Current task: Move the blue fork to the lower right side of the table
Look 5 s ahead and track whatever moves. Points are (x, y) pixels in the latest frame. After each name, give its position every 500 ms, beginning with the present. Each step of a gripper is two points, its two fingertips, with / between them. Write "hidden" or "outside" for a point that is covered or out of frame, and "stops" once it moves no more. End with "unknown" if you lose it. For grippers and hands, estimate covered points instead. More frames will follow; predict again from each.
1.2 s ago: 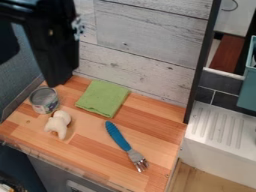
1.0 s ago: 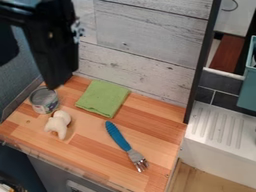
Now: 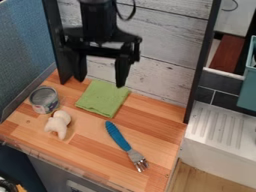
blue-handled fork: (126, 146) (126, 146) (126, 146) (126, 146) (126, 146) (126, 147) (122, 150) (118, 138) (126, 134) (136, 135) (147, 136)
black robot gripper: (80, 81)/(120, 87) (88, 107)/(123, 105) (93, 133)/(123, 124) (105, 139)/(130, 131) (109, 144)/(131, 137) (113, 144)/(129, 139) (113, 144)/(124, 140) (109, 132)/(122, 129) (121, 127)/(133, 127) (135, 127)/(147, 129) (149, 127)/(161, 132)

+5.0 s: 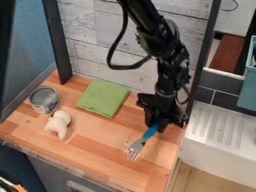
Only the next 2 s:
blue-handled fork: (147, 136) (152, 144) (154, 148) (155, 152) (155, 152)
black robot gripper: (149, 127)/(161, 132) (154, 135)/(165, 140) (153, 139)/(166, 146) (150, 140)/(168, 148) (148, 129)/(172, 139)

